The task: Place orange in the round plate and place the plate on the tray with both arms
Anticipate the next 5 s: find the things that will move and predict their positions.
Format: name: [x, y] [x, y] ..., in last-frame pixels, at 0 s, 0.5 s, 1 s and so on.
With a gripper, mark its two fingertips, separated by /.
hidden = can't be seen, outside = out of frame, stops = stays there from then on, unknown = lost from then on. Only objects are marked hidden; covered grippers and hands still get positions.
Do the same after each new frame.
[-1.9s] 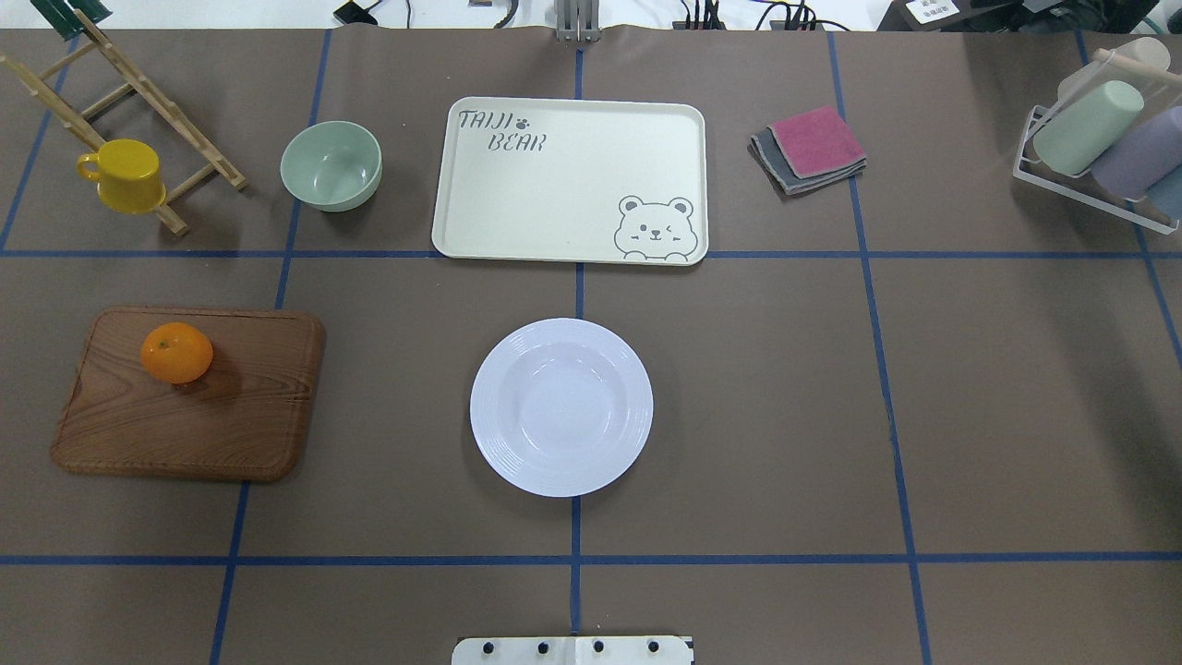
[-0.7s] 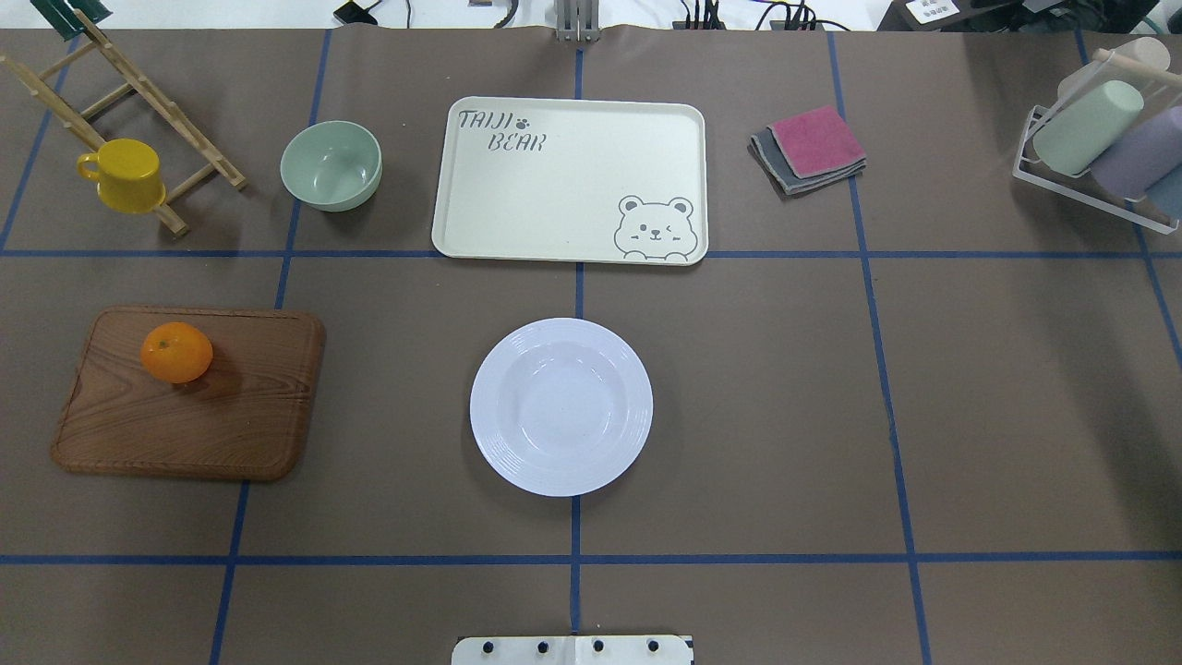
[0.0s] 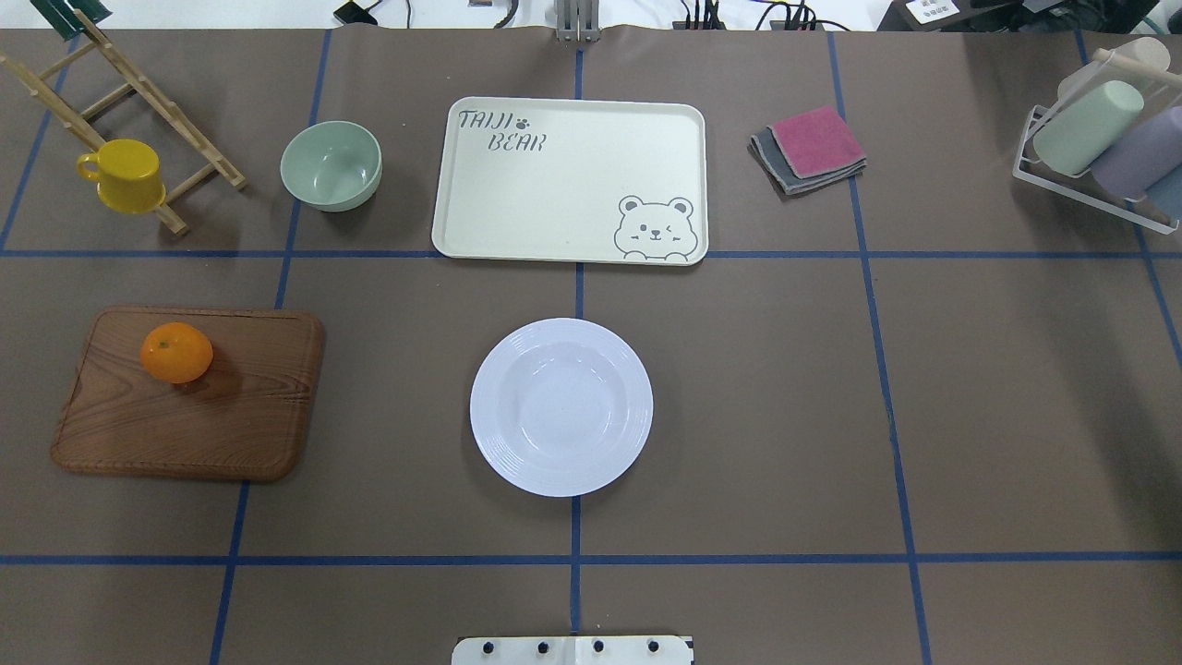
orange: [177, 353] [177, 353] [177, 353] [177, 353] [177, 353] [177, 353] [177, 353] [226, 354] [347, 358] [469, 361] [539, 381]
robot's left gripper: outside outside/[6, 295] [70, 274]/[123, 311] [121, 302]/[174, 339] [137, 320]/[188, 357] [153, 324]/[202, 361] [157, 326]/[205, 362] [173, 339]/[211, 368] [281, 324]/[326, 338] [469, 350]/[523, 355] [546, 384]/[599, 391]
robot's right gripper: outside outside outside outside outside outside outside outside outside [1174, 286]/outside [1153, 292]/outside

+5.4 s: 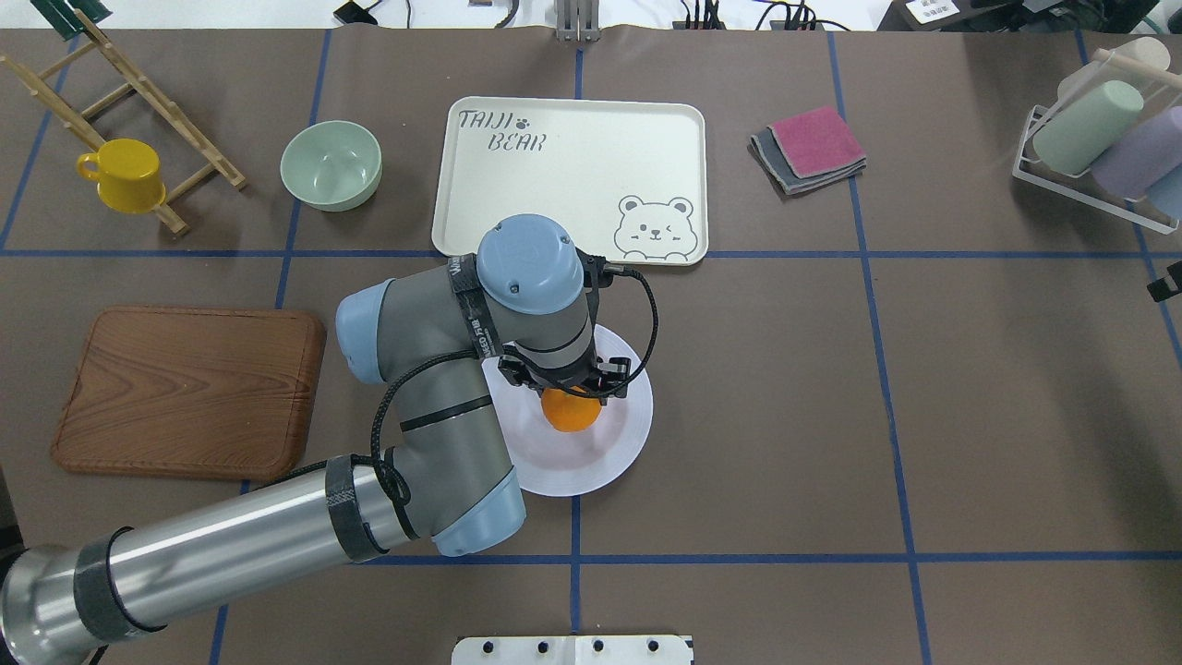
orange: [571, 403] [561, 404] [560, 405] [560, 405] [560, 405] [560, 405] [560, 405] [558, 404] [556, 402] [547, 391] [533, 369]
white round plate: [561, 406] [561, 406] [561, 406] [561, 406] [561, 406] [561, 406] [561, 406] [560, 406] [557, 405] [551, 397] [543, 380]
robot's left gripper: [546, 391]/[599, 398] [523, 388]/[591, 397] [496, 379]/[566, 388] [404, 348]/[473, 362] [304, 300]/[368, 322] [212, 274]/[274, 300] stops
robot's right gripper: [1147, 292]/outside [1140, 290]/outside [1076, 282]/[1132, 273] [922, 277]/[978, 284] [823, 304]/[873, 325] [725, 357]/[767, 385] [655, 399]/[691, 427] [628, 408]/[664, 433] [630, 405]/[649, 421] [633, 411]/[636, 412] [620, 377]/[621, 379]

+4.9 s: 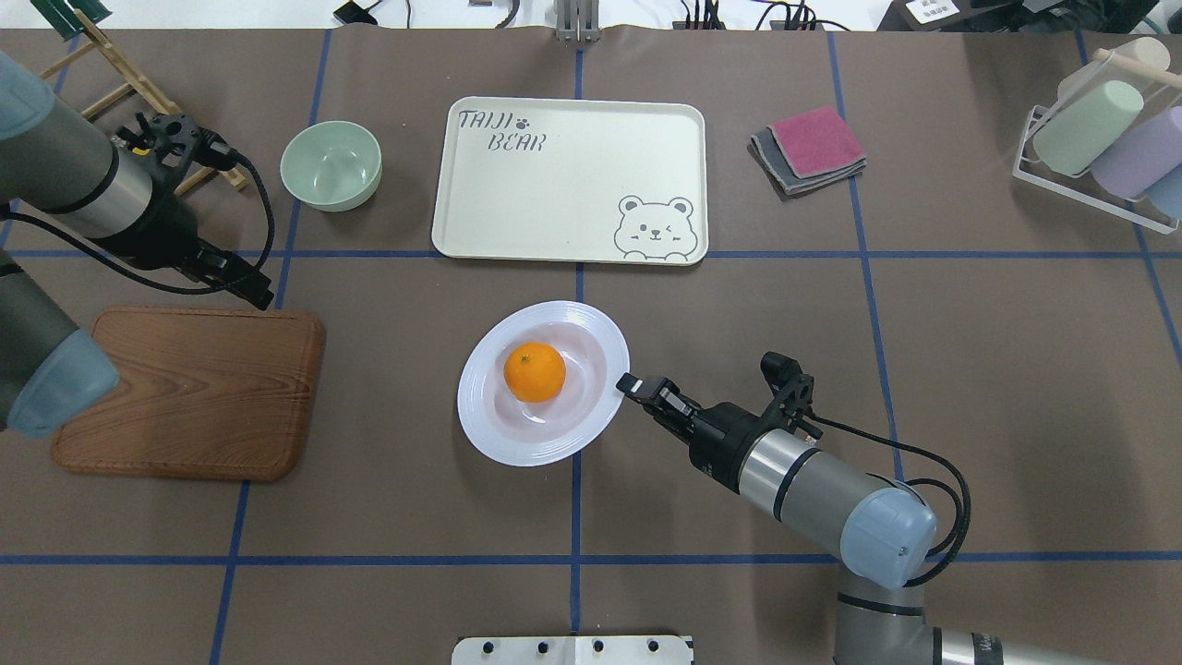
orange: [534, 371] [524, 346] [538, 260] [564, 168] [573, 148] [576, 145] [574, 155] [565, 166] stops
white round plate: [543, 382] [546, 362] [556, 282] [576, 187] [580, 165] [579, 167] [575, 180] stops
robot's left gripper: [204, 275]/[266, 301] [205, 275]/[266, 301] [205, 275]/[266, 301] [205, 274]/[266, 300] [205, 273]/[267, 299] [205, 273]/[267, 299] [205, 272]/[267, 299] [203, 274]/[265, 300] [191, 279]/[254, 306] [133, 274]/[192, 308] [18, 255]/[70, 303]
robot's right gripper: [620, 381]/[622, 383] [623, 362]/[624, 364] [636, 310]/[636, 312] [638, 218]/[638, 221] [631, 191]/[631, 193] [624, 191]/[624, 195] [612, 204]/[614, 249] [642, 255]/[652, 307] [690, 303]/[729, 336] [839, 293]/[892, 300] [1051, 319]/[1104, 298]

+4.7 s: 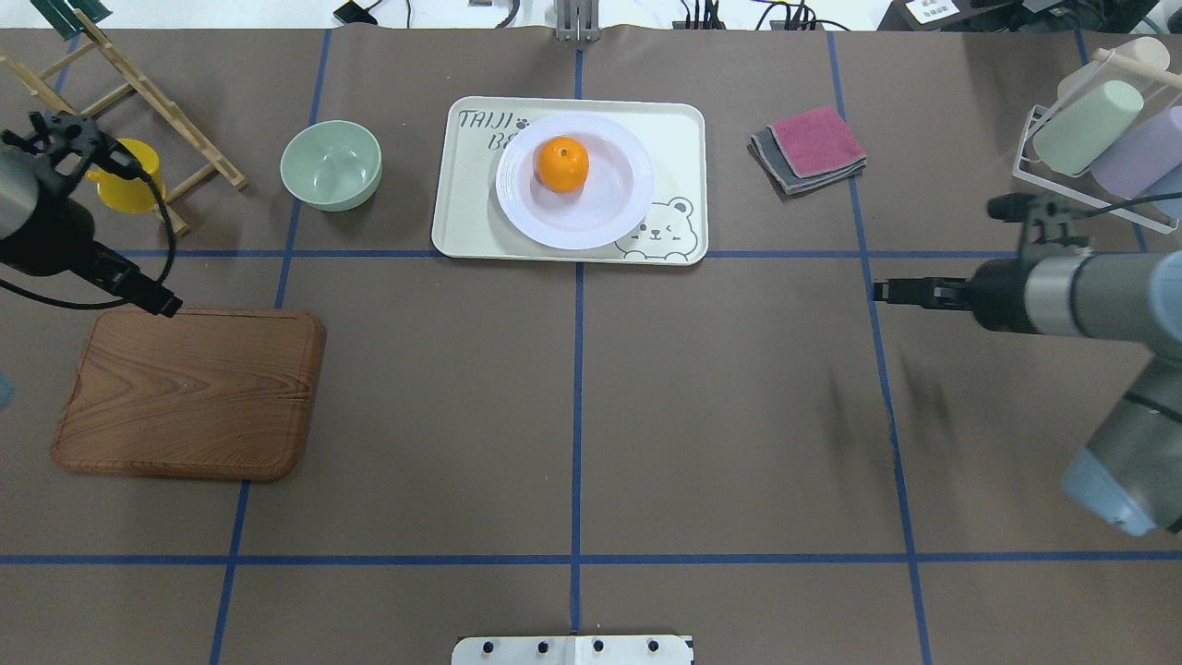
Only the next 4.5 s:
robot's left gripper: [87, 267]/[143, 307] outside/[30, 298] outside outside outside outside outside outside stops
robot's right gripper: [921, 300]/[974, 296] [1108, 317]/[1160, 290] outside outside outside outside outside outside outside outside

